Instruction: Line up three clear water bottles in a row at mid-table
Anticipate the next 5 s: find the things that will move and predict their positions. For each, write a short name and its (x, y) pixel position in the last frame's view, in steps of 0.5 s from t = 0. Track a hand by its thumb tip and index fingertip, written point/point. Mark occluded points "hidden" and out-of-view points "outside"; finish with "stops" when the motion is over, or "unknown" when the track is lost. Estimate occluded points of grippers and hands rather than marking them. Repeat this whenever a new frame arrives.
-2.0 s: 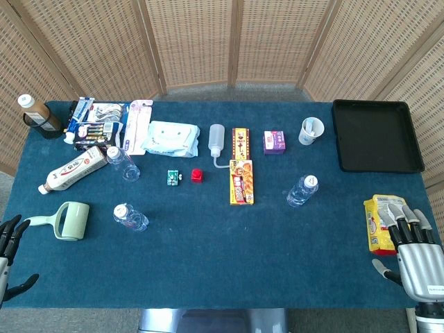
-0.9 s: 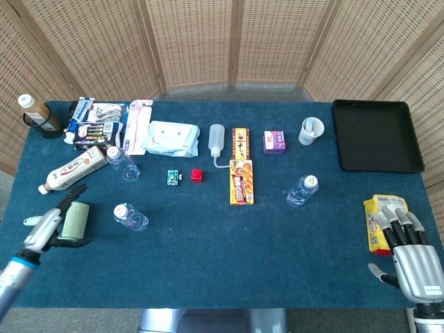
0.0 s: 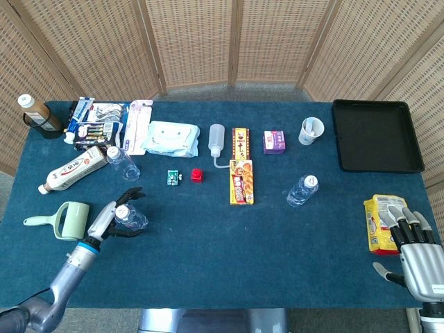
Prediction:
clear water bottle: (132, 218) (139, 211) (169, 205) (186, 209) (190, 213) (183, 215) stops
left robot hand: (142, 230)/(144, 194) (151, 219)/(152, 201) (180, 216)/(183, 196) (195, 222)/(200, 200) (196, 226)/(203, 196) (182, 228)/(187, 180) (145, 231)/(148, 181) (82, 240)/(79, 186) (42, 250)/(31, 192) (30, 255)/(16, 196) (35, 255)/(23, 196)
right robot hand: (374, 263)/(379, 211) (373, 264)/(378, 212) (374, 263)/(379, 212) (376, 263)/(381, 211) (378, 262)/(384, 211) (378, 263)/(384, 211) (375, 264)/(381, 212) (371, 263)/(376, 212) (351, 249)/(359, 197) (328, 221)/(338, 171) (310, 204)/(321, 160)

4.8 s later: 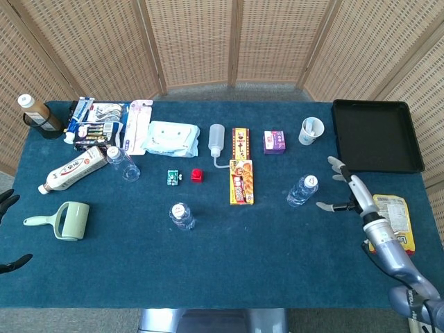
clear water bottle: (302, 191) (302, 191) (302, 190) (301, 192) (293, 203) (274, 216) (253, 216) (243, 217) (235, 217) stops
left robot hand: (32, 255)/(19, 196) (39, 255)/(30, 196) (38, 254)/(29, 195) (38, 254)/(29, 195) (41, 255)/(33, 196) (45, 257)/(40, 198) (46, 257)/(42, 198) (47, 258)/(43, 199) stops
right robot hand: (317, 203)/(328, 158) (300, 204)/(311, 162) (297, 199)/(304, 171) (293, 199)/(299, 179) (284, 212)/(289, 190) (266, 226)/(268, 204) (246, 227)/(247, 204) (236, 228)/(237, 205) (228, 229)/(229, 206) (224, 229)/(225, 206) (225, 228)/(224, 204)

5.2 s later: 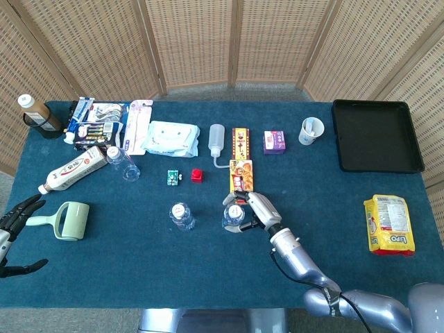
clear water bottle: (123, 164) (123, 164) (123, 164) (123, 164) (123, 164) (123, 164) (123, 164) (123, 164) (124, 164) (124, 165) (121, 183)
left robot hand: (47, 261)/(45, 201) (49, 261)/(48, 202) (50, 261)/(49, 202) (45, 254)/(40, 195) (38, 237)/(27, 178) (61, 206)/(45, 154) (98, 187)/(87, 142) (119, 181)/(108, 139) (130, 177)/(119, 140) (130, 173)/(125, 150) (126, 193)/(129, 169)
right robot hand: (225, 228)/(223, 203) (230, 226)/(226, 198) (234, 232)/(229, 191) (275, 236)/(270, 192) (327, 243)/(331, 198) (345, 250)/(350, 205) (342, 252)/(347, 207) (343, 251)/(347, 207) (342, 251)/(347, 207) (341, 251)/(346, 208) (337, 253)/(340, 209)

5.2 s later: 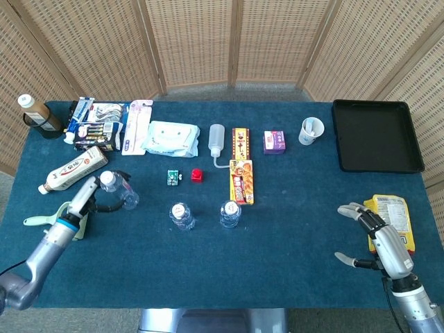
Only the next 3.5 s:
clear water bottle: (120, 190) (134, 211) (142, 217) stops
left robot hand: (124, 201)/(130, 177) (137, 222)/(143, 200) (145, 229)/(152, 208) (145, 231)/(152, 204) (142, 235)/(149, 193) (120, 235)/(126, 187) (75, 233)/(70, 181) (44, 237)/(28, 184)
right robot hand: (335, 254)/(338, 210) (335, 254)/(337, 210) (337, 253)/(340, 210) (337, 253)/(339, 210) (336, 253)/(339, 210) (335, 254)/(338, 210) (342, 252)/(344, 210) (353, 248)/(354, 207)

